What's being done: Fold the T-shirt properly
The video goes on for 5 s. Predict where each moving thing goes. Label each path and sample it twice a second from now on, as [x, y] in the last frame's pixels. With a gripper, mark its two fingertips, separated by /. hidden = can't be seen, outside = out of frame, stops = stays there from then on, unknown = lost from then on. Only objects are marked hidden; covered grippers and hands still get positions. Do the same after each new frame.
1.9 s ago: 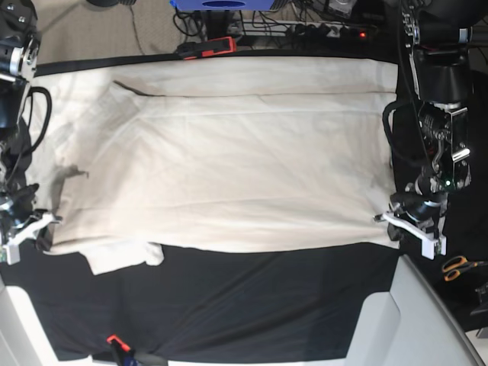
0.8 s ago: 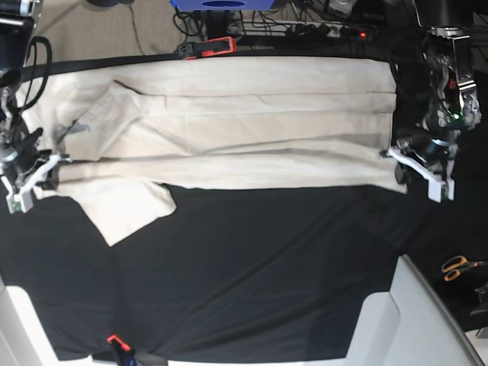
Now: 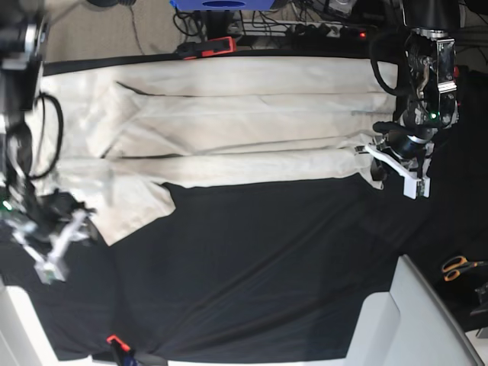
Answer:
white T-shirt: [204, 131] [204, 131] [207, 131] [207, 139] [208, 147] [208, 149] [208, 140] [207, 131] [207, 126] [207, 122] [207, 121]
robot's left gripper: [376, 178]/[376, 178] [377, 178]/[376, 178] [376, 178]/[376, 178] [378, 198]/[377, 198] [383, 223]/[382, 223] [386, 222]/[385, 222] [384, 221]/[384, 221] [381, 181]/[381, 180] [388, 157]/[387, 157] [392, 146]/[391, 146] [386, 135]/[386, 135]
robot's right gripper: [91, 243]/[67, 249] [108, 230]/[87, 233] [121, 225]/[105, 228] [112, 239]/[111, 239] [80, 281]/[79, 281] [79, 257]/[78, 257] [80, 252]/[79, 253] [82, 200]/[81, 200] [84, 170]/[83, 171] [80, 160]/[79, 161] [81, 150]/[80, 150]

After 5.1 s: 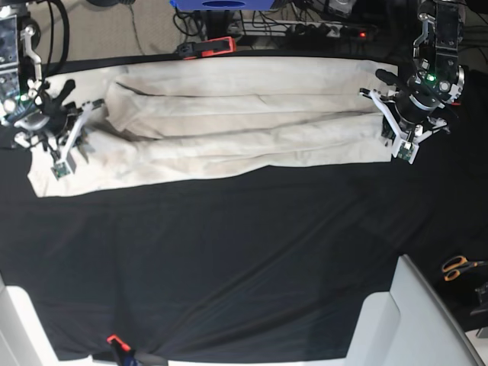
robot's left gripper: [387, 136]/[386, 136] [390, 138]/[390, 137] [391, 135]/[390, 135] [393, 136]/[392, 135] [393, 136]/[392, 135] [394, 138]/[393, 137] [396, 143]/[388, 139] [404, 163]/[372, 150] [430, 163]/[429, 163] [438, 112]/[423, 110] [432, 102]/[402, 105]
robot's right gripper: [81, 147]/[80, 148] [87, 129]/[86, 130] [93, 117]/[92, 117] [93, 117]/[90, 118] [94, 140]/[62, 146] [93, 144]/[62, 150] [94, 146]/[63, 153] [94, 145]/[63, 152] [97, 149]/[65, 156] stops

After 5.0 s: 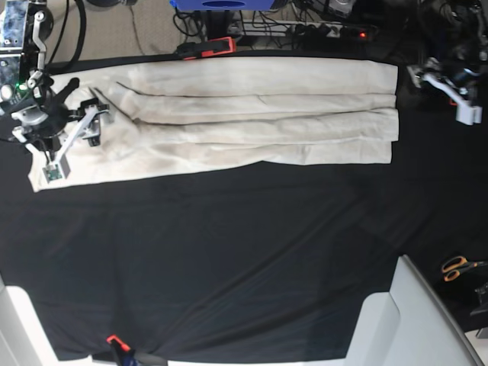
white T-shirt: [207, 117] [207, 117] [207, 117] [207, 117] [207, 117] [212, 119] [225, 120] [211, 120] [188, 120] [184, 120] [183, 120]
robot's left gripper: [432, 102]/[402, 105] [407, 112]/[377, 113] [398, 120]/[375, 125] [384, 118]/[364, 122] [382, 124]/[362, 128] [373, 124]/[371, 124] [411, 130]/[410, 130] [325, 143]/[323, 143] [258, 132]/[256, 131] [228, 130]/[226, 129] [196, 140]/[170, 120]
robot's right gripper: [97, 148]/[65, 155] [120, 141]/[89, 151] stops

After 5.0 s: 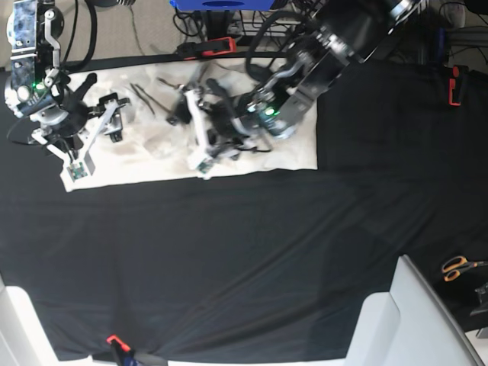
robot's left gripper: [196, 140]/[170, 120] [195, 143]/[181, 129] [369, 143]/[369, 143] [429, 115]/[429, 115] [419, 120]/[419, 120] [421, 120]/[420, 120] [420, 116]/[420, 116] [421, 117]/[420, 117] [420, 118]/[420, 118] [419, 115]/[418, 115] [417, 111]/[417, 111]
robot's right gripper: [119, 144]/[87, 154] [119, 144]/[87, 153] [197, 107]/[165, 122] [213, 78]/[184, 84] [215, 83]/[187, 89] [216, 79]/[212, 80] [196, 86]/[195, 86] [201, 73]/[200, 73] [188, 103]/[158, 103] [73, 162]/[48, 156] [59, 154]/[41, 143]

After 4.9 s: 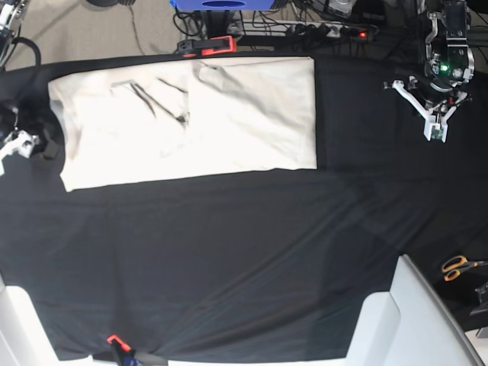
white T-shirt: [183, 120] [183, 120] [186, 120] [177, 121] [155, 126] [142, 130] [155, 128] [165, 126] stops
robot's right gripper: [55, 155]/[37, 145] [93, 130]/[71, 126] [114, 133]/[92, 133] [106, 127]/[104, 127] [54, 160]/[51, 160] [70, 155]/[67, 156] [120, 151]/[117, 153] [153, 143]/[150, 146] [165, 134]/[162, 136] [165, 130]/[162, 133] [207, 113]/[186, 126]

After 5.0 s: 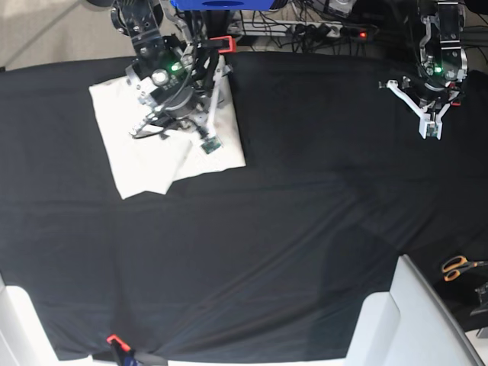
robot's left gripper: [411, 109]/[410, 109] [410, 109]/[410, 109] [412, 113]/[411, 113] [411, 112]/[411, 112] [411, 112]/[411, 112] [411, 112]/[411, 112] [411, 113]/[410, 113] [412, 113]/[411, 113] [361, 119]/[361, 119] [322, 132]/[287, 125] [267, 120]/[239, 111]
robot's right gripper: [207, 113]/[186, 126] [155, 146]/[132, 159] [113, 139]/[113, 139] [143, 136]/[142, 137] [192, 141]/[191, 142] [228, 140]/[227, 140] [185, 104]/[184, 105] [207, 74]/[203, 76] [169, 125]/[164, 127] [143, 131]/[138, 133] [144, 131]/[139, 133]

